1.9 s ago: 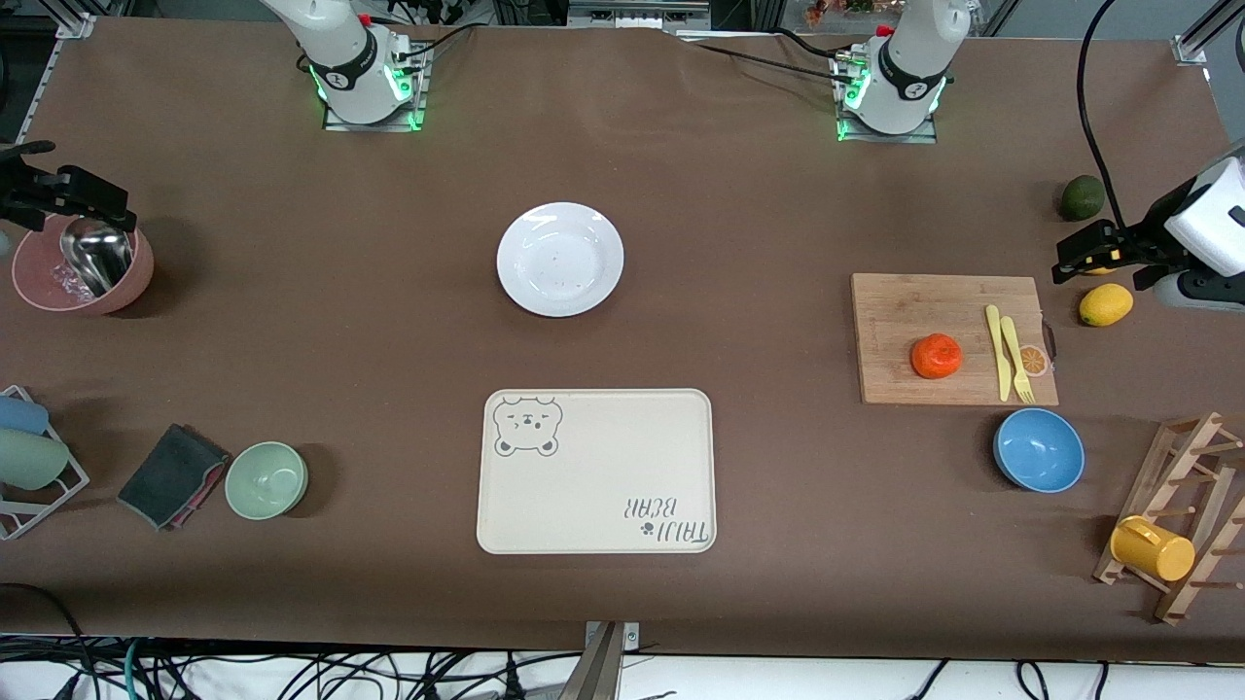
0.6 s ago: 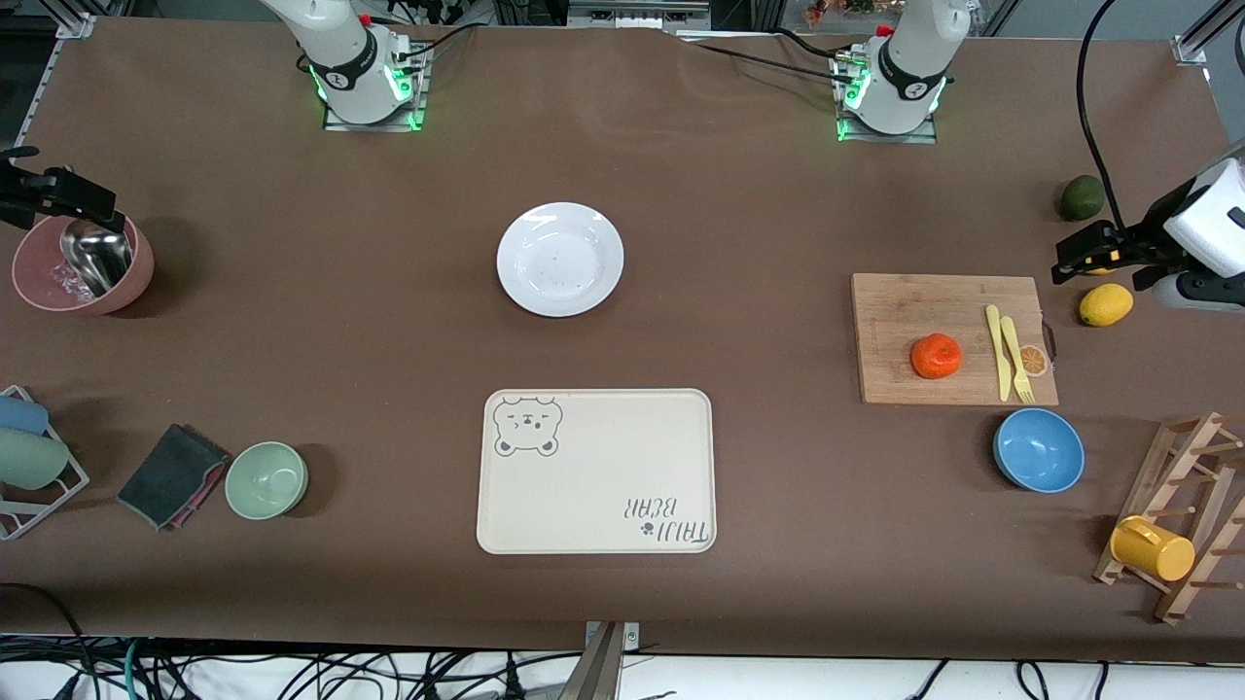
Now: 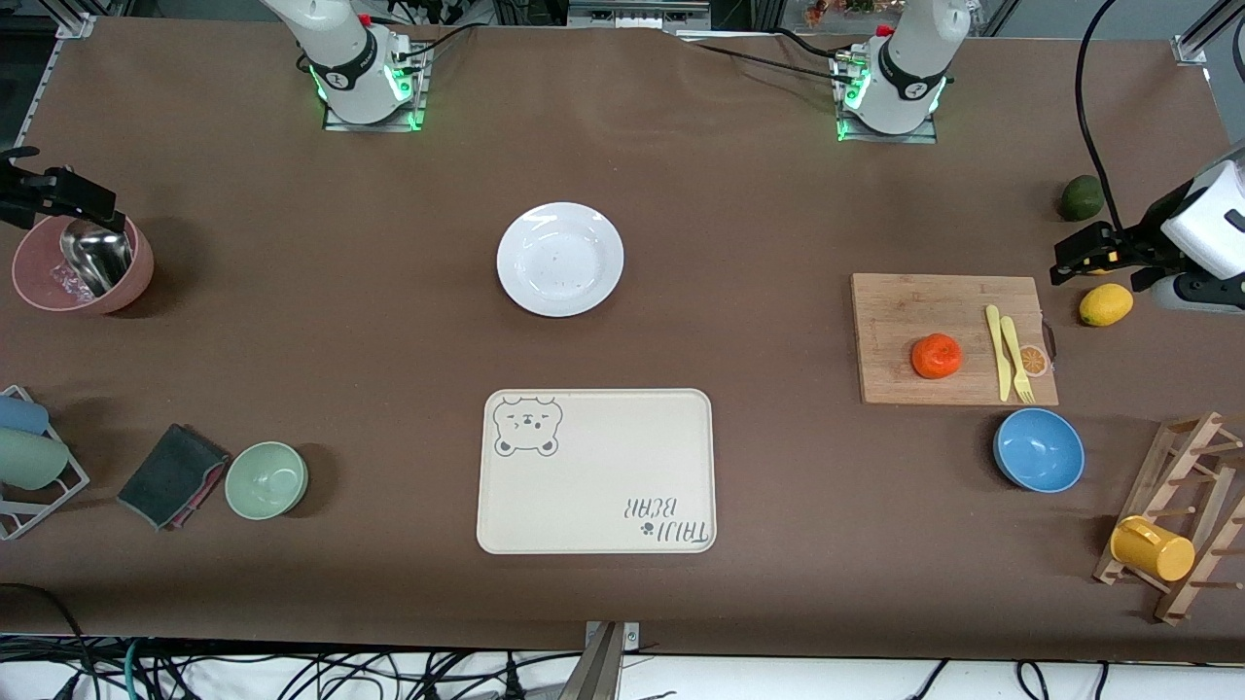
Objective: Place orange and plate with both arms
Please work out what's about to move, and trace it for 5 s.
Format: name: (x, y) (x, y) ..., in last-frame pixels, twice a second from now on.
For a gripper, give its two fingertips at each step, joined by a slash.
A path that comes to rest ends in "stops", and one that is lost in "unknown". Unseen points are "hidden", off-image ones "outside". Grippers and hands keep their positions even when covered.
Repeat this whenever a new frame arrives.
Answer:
robot's left gripper: (1056, 277)/(1131, 283) (1055, 278)/(1129, 284) (1053, 277)/(1128, 283) (1052, 277)/(1127, 283) (1051, 277)/(1125, 283) (1050, 277)/(1125, 283) (1050, 277)/(1125, 283) (994, 329)/(1059, 335) (949, 373)/(1006, 378) (921, 365)/(972, 367) (915, 354)/(961, 356)

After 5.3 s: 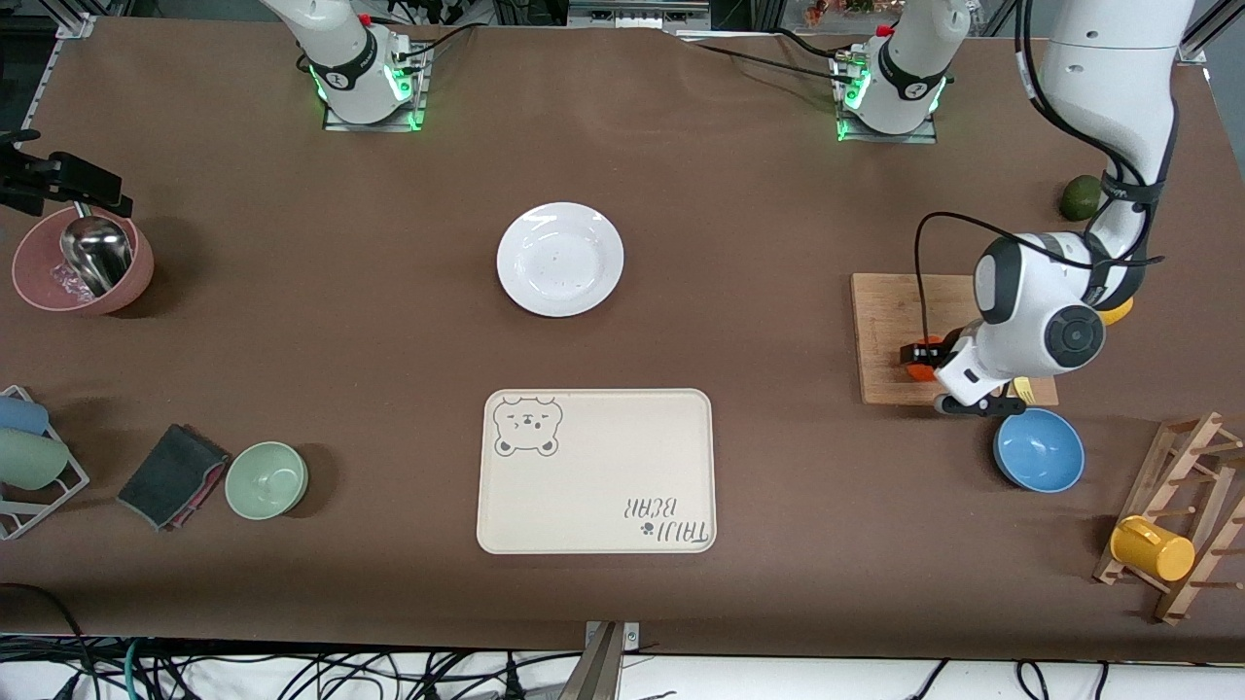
orange: (930, 358) (775, 338) hidden hidden hidden (551, 249) stops
robot's left gripper: (909, 357)/(946, 358) (768, 353)/(806, 347) (592, 292)/(629, 285) (533, 250)/(567, 242) (550, 268)/(598, 253) (686, 352)/(740, 334) (898, 399)/(953, 394) (997, 387)/(1061, 384) (1089, 380)/(1156, 368) (1095, 305)/(1165, 298) (1092, 278)/(1171, 288)
robot's right gripper: (45, 208)/(126, 210) (46, 208)/(127, 209) (48, 209)/(129, 209) (49, 209)/(130, 209) (55, 210)/(135, 211) (85, 217)/(159, 214) (178, 262)/(246, 256) (297, 304)/(350, 293) (381, 320)/(417, 303) (469, 300)/(500, 282) (487, 283)/(514, 264)

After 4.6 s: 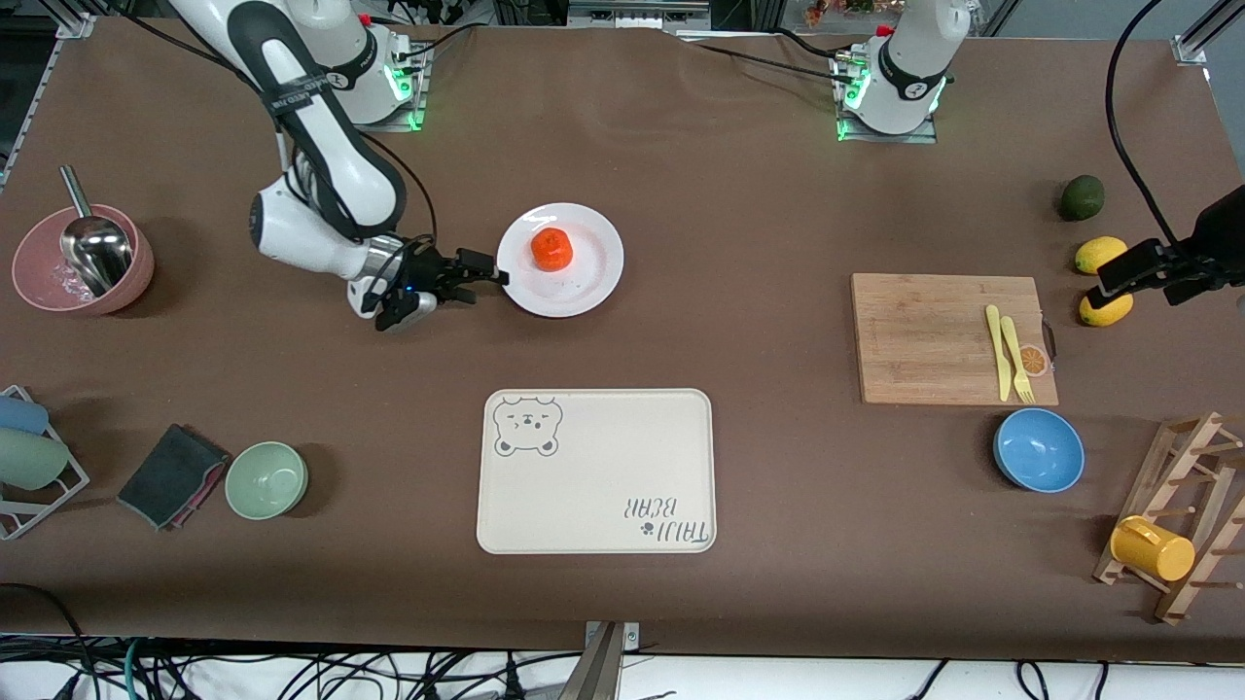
orange: (551, 249) (551, 249) (552, 249) (552, 249) (552, 249) (554, 249) (557, 253) (560, 286) (560, 357) (564, 421) (564, 430)
white plate: (560, 259) (560, 259) (561, 259) (562, 259) (562, 259) (564, 260) (566, 265) (566, 297) (568, 372) (570, 435) (572, 445)
robot's left gripper: (1094, 300)/(1166, 297) (1090, 276)/(1170, 286) (1069, 271)/(1153, 285) stops
robot's right gripper: (477, 298)/(507, 280) (487, 281)/(513, 262) (497, 273)/(515, 260) (505, 271)/(515, 262) (508, 270)/(516, 264) (513, 268)/(515, 266) (515, 268)/(516, 266) (514, 296)/(515, 295) (513, 359)/(514, 359) (516, 432)/(517, 432) (516, 438)/(518, 438)

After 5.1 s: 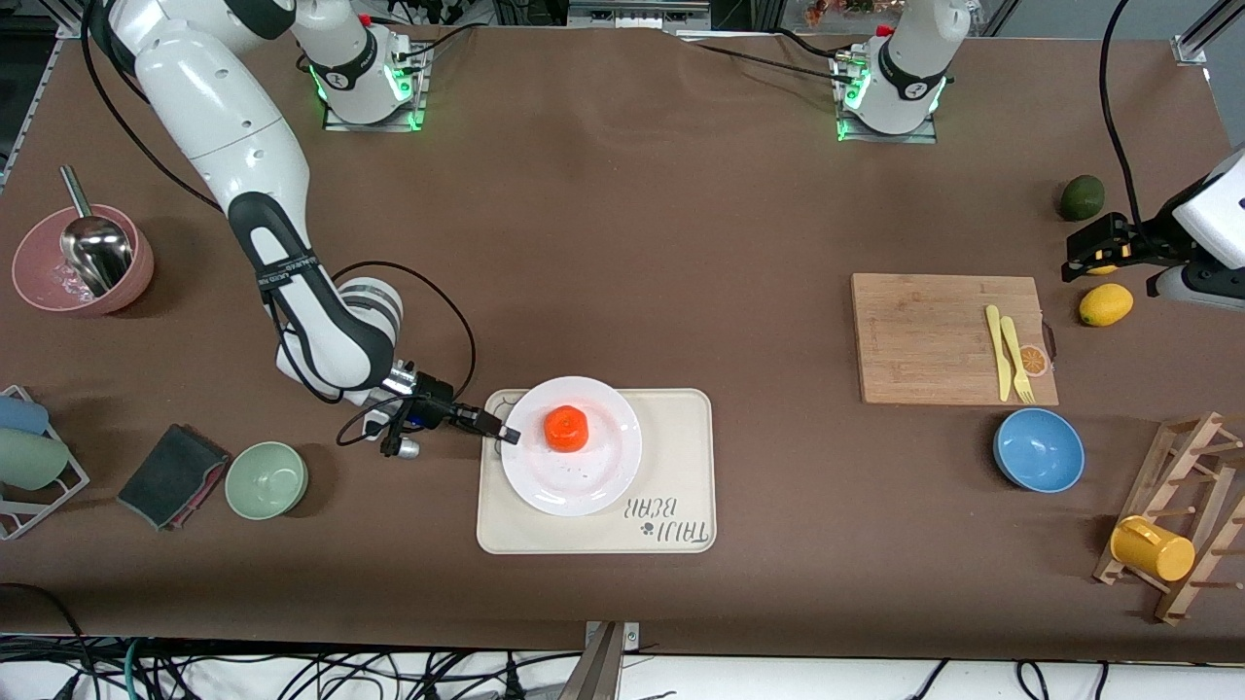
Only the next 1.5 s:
robot's right gripper: (514, 438)/(518, 438) (464, 442)/(487, 430) (287, 354)/(324, 325) (152, 258)/(220, 242)

